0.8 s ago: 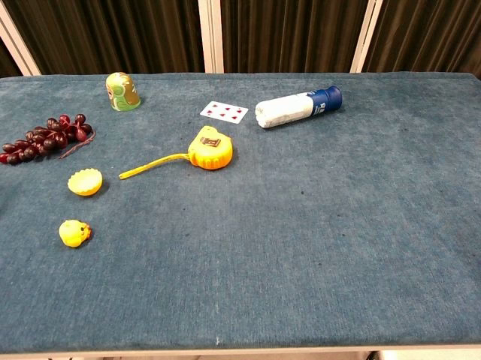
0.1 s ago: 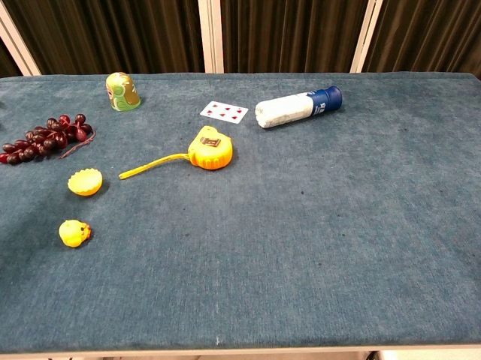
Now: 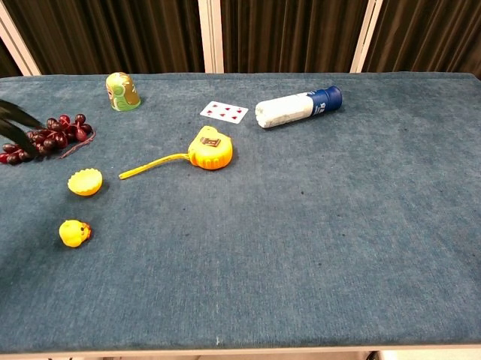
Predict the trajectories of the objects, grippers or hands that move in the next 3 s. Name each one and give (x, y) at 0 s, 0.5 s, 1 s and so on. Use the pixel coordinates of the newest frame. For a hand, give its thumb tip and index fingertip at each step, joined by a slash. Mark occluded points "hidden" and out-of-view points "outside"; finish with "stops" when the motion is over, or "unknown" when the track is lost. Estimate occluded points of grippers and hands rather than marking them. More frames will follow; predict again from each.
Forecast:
small yellow rubber duck: (74, 233) (74, 233) (73, 235) (78, 187) (80, 169) (84, 169) (85, 175)
left black and white robot hand: (0, 199)/(35, 155) (50, 239)/(82, 199) (62, 243)/(80, 218) (70, 198)/(83, 175) (73, 179)/(84, 158) (76, 178)/(88, 158) (71, 169)/(89, 147)

